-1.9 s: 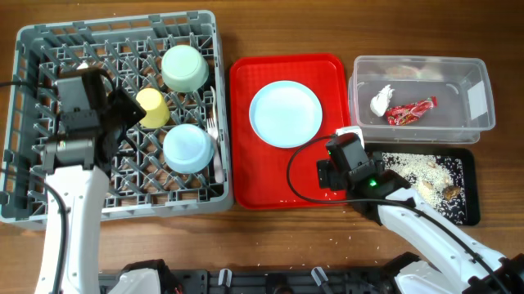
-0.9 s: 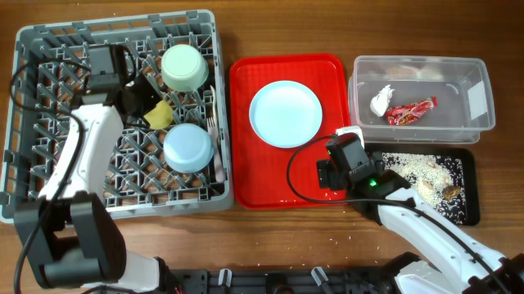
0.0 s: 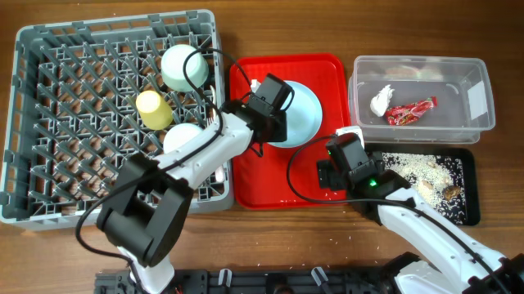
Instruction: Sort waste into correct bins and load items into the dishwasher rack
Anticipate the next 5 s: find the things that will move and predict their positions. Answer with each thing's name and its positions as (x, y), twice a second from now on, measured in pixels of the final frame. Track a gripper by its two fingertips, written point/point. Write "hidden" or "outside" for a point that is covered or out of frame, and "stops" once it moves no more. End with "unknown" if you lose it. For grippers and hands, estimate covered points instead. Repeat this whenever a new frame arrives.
light blue plate: (286, 114) (297, 121) (304, 124) (301, 123) (235, 40) (128, 60) (124, 56) (127, 49) (126, 50) (128, 52) (130, 53)
robot's left gripper: (265, 128)/(280, 129) (267, 130)/(278, 128) (290, 138)/(301, 138) (256, 125)/(268, 122) (221, 57)/(221, 57) (50, 50)/(50, 50) (101, 34)/(101, 34) (116, 52)/(159, 56) (217, 113)/(246, 106) (221, 131)/(222, 131) (210, 143)/(218, 142)

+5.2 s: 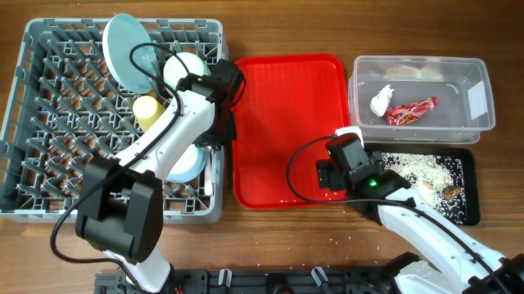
robot's left gripper: (206, 141)/(217, 140) (170, 110)/(218, 102) stops
robot's right gripper: (325, 166)/(364, 159) (325, 166)/(364, 159) (291, 142)/(297, 142) (253, 191)/(254, 191) (237, 198)/(237, 198) (244, 190)/(247, 190) (295, 201)/(308, 208) (278, 201)/(289, 209) (317, 159)/(356, 164) (363, 170)/(375, 172) (361, 173)/(361, 173)

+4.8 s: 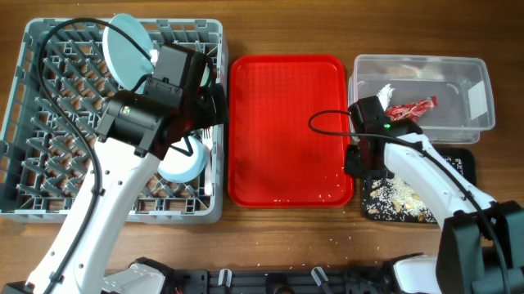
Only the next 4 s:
robot's left gripper: (170, 110)/(218, 102) (170, 110)/(218, 102) (170, 110)/(218, 102) (170, 110)/(218, 102) (170, 110)/(218, 102) (170, 110)/(218, 102) (170, 110)/(218, 102) (114, 188)/(157, 172) (141, 142)/(178, 146)
robot's right gripper: (360, 170)/(364, 171) (349, 174)/(355, 174) (334, 97)/(378, 93) (357, 97)/(409, 85) (386, 148)/(443, 136) (365, 152)/(408, 146) stops

